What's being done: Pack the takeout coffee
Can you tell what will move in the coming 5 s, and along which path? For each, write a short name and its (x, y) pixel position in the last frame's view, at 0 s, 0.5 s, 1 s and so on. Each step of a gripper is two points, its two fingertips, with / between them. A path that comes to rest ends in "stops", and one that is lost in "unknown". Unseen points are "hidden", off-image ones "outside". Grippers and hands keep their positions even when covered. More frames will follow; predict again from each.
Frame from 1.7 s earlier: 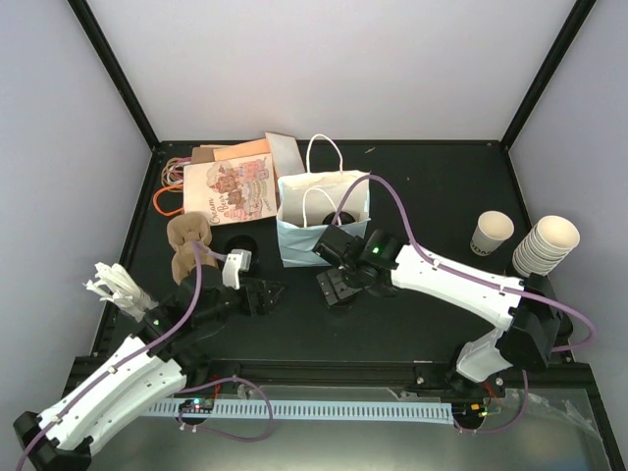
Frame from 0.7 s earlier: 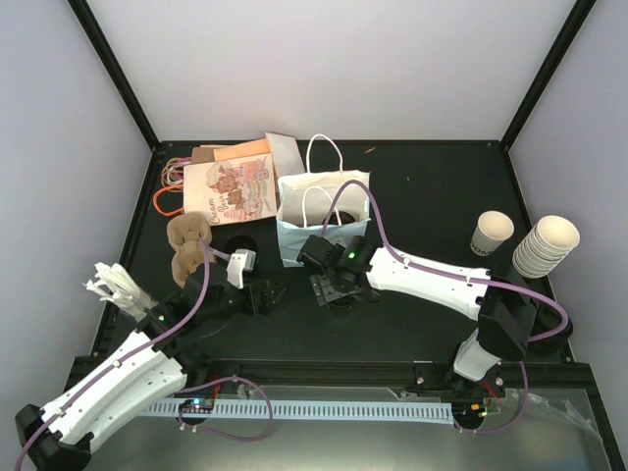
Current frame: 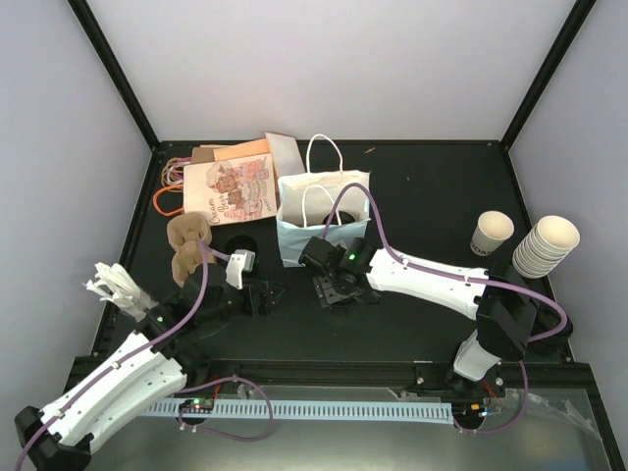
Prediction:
black lidded coffee cup with lettering: (341, 295) hidden hidden (341, 294) (284, 313) (252, 333) (271, 296) (274, 282) (276, 274) stops
left gripper: (286, 287)/(279, 298) (282, 280)/(273, 295) (281, 258)/(272, 276) (285, 211)/(280, 227) (287, 218)/(281, 233) (278, 268)/(272, 288) (276, 280)/(274, 308) (270, 272)/(270, 297) (267, 265)/(268, 286) (270, 264)/(271, 286) (273, 263)/(273, 286)
right gripper: (327, 306)/(355, 298) (330, 300)/(356, 292) (336, 284)/(359, 283) (349, 257)/(365, 274) (352, 302)/(372, 298) (336, 317)/(353, 317) (314, 319)/(331, 333) (315, 309)/(332, 326) (319, 299)/(336, 319) (321, 297)/(339, 315) (323, 294)/(343, 312)

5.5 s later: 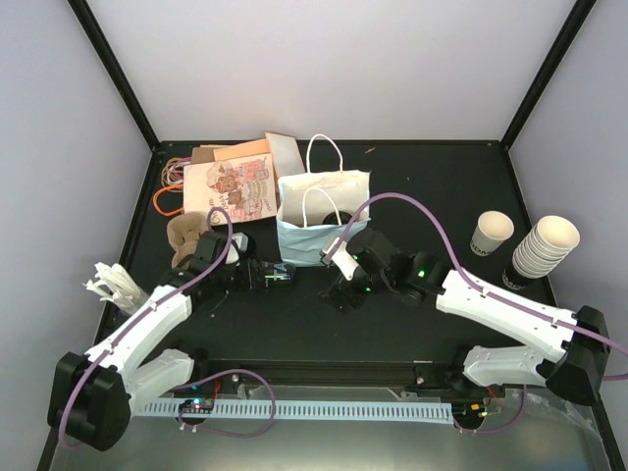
black lidded coffee cup with lettering: (276, 274) (277, 274) (278, 275) (278, 275) (277, 275) (281, 277) (294, 275) (289, 274) (286, 273) hidden hidden
left gripper: (275, 262)/(275, 286) (276, 262)/(275, 286) (278, 262)/(276, 287) (279, 263)/(277, 287) (280, 263)/(277, 288) (284, 265)/(280, 289) (309, 269)/(300, 290) (350, 283)/(345, 298) (376, 292)/(374, 304) (380, 293)/(378, 305) (384, 294)/(383, 306)
right gripper: (321, 295)/(343, 314) (321, 295)/(343, 314) (321, 295)/(343, 314) (321, 295)/(343, 314) (321, 295)/(344, 314) (323, 295)/(345, 314) (333, 296)/(352, 314) (367, 297)/(379, 315) (387, 293)/(395, 312) (388, 282)/(398, 304) (389, 270)/(400, 295)

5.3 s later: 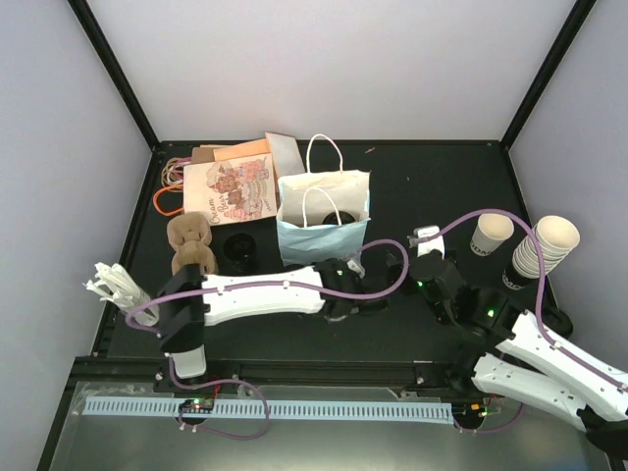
light blue paper bag: (323, 218) (323, 218) (323, 218) (323, 218) (317, 217) (311, 212) stops
left gripper: (387, 294)/(386, 307) (340, 278)/(339, 294) (290, 261)/(289, 282) (262, 251)/(261, 273) (262, 249)/(261, 271) (265, 250)/(262, 268) (272, 236)/(270, 252) (276, 230)/(273, 246) stops
right gripper: (390, 263)/(401, 289) (362, 264)/(375, 290) (332, 268)/(344, 290) (292, 274)/(308, 295) (276, 285)/(297, 299) (283, 286)/(304, 302) (282, 292)/(303, 306) (277, 296)/(297, 310) stops

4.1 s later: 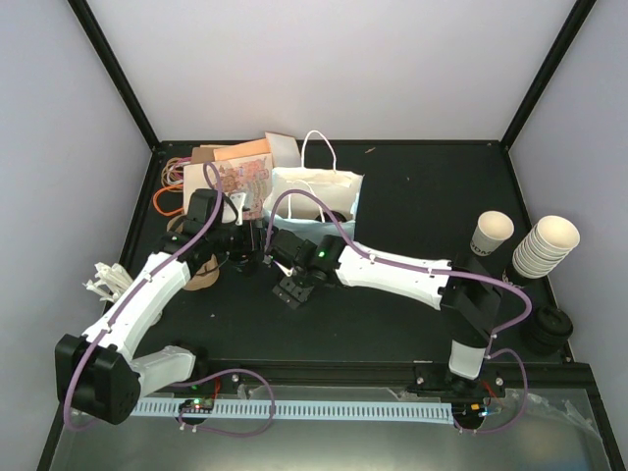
black lidded coffee cup with lettering: (295, 285) (295, 285) (295, 285) (295, 285) (296, 284) (300, 279) (315, 265) (331, 250) (345, 222) (351, 193) (337, 194)
left gripper: (278, 229)/(275, 244) (278, 229)/(275, 244) (278, 229)/(275, 244) (278, 229)/(275, 244) (277, 230)/(273, 245) (275, 230)/(269, 244) (274, 209)/(268, 224) (274, 187)/(267, 203) (279, 180)/(273, 195) (286, 188)/(281, 200) (281, 192)/(277, 205)
right gripper: (277, 294)/(296, 309) (277, 294)/(296, 309) (277, 293)/(296, 308) (277, 293)/(297, 308) (279, 292)/(300, 307) (287, 287)/(308, 304) (308, 266)/(322, 288) (329, 245)/(336, 273) (345, 216)/(350, 247) (348, 189)/(356, 219) (332, 193)/(341, 221)

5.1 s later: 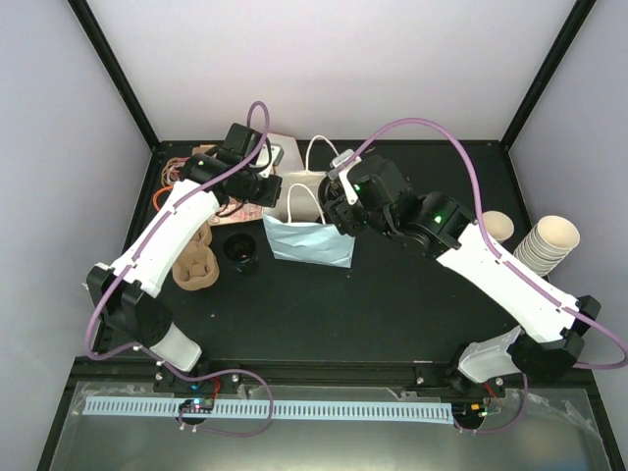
light blue paper bag: (312, 217) (314, 229) (317, 242) (320, 256) (326, 271) (331, 274) (334, 276) (334, 276) (334, 277) (333, 277) (327, 282)
black lidded coffee cup with lettering: (336, 194) (340, 219) (344, 245) (346, 267) (346, 276) (350, 259) (352, 251) (354, 250) (355, 249) (357, 245) (354, 237)
black lidded coffee cup: (332, 224) (331, 237) (331, 250) (331, 258) hidden (348, 283) (349, 282) (349, 282) (349, 281) (347, 280) (341, 277)
brown pulp cup carrier: hidden hidden hidden (316, 249) (325, 262) (327, 281) (329, 290) stops
left gripper: (281, 192)/(277, 206) (284, 199)/(279, 211) (288, 206)/(281, 216) (294, 216)/(288, 224) (301, 233)/(297, 239) (298, 252)/(296, 258) (303, 254)/(300, 261) (314, 243)/(308, 251) (325, 233)/(316, 241) (326, 229)/(317, 237) (310, 246)/(306, 253)
right gripper: (330, 193)/(339, 222) (335, 214)/(343, 243) (339, 235)/(347, 264) (341, 257)/(351, 286) (338, 272)/(354, 299) (342, 260)/(356, 286) (345, 253)/(359, 279) (347, 252)/(361, 278) (348, 251)/(364, 276) (350, 247)/(366, 272) (344, 240)/(363, 261)

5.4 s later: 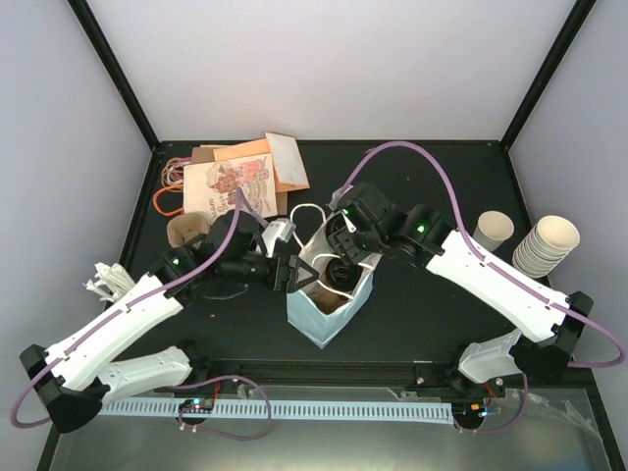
light blue paper bag: (332, 282) (354, 275) (352, 272) (351, 271) stops
black lidded coffee cup with lettering: (342, 234) (332, 232) (332, 230) (333, 225) (332, 222) hidden hidden hidden hidden hidden hidden
black lidded coffee cup: (342, 276) (341, 265) (342, 262) (342, 262) (342, 262) hidden hidden hidden (335, 259) stops
brown pulp cup carrier: (333, 293) (352, 289) (352, 285) (351, 285) (351, 285) (351, 285) (351, 285) hidden hidden hidden hidden
left gripper: (319, 273)/(316, 280) (346, 287)/(342, 296) (338, 292)/(333, 301) (308, 265)/(302, 276) (282, 222)/(274, 237) (288, 201)/(279, 214) (297, 194)/(287, 206) (299, 194)/(289, 206) (306, 196)/(296, 208) (322, 200)/(311, 211) (329, 207)/(318, 216)
right gripper: (333, 235)/(352, 257) (323, 237)/(343, 258) (322, 236)/(343, 257) (323, 231)/(344, 255) (321, 228)/(343, 254) (326, 247)/(346, 272) (328, 255)/(347, 280) (335, 272)/(353, 294) (341, 282)/(359, 304) (343, 280)/(361, 302) (346, 276)/(365, 298)

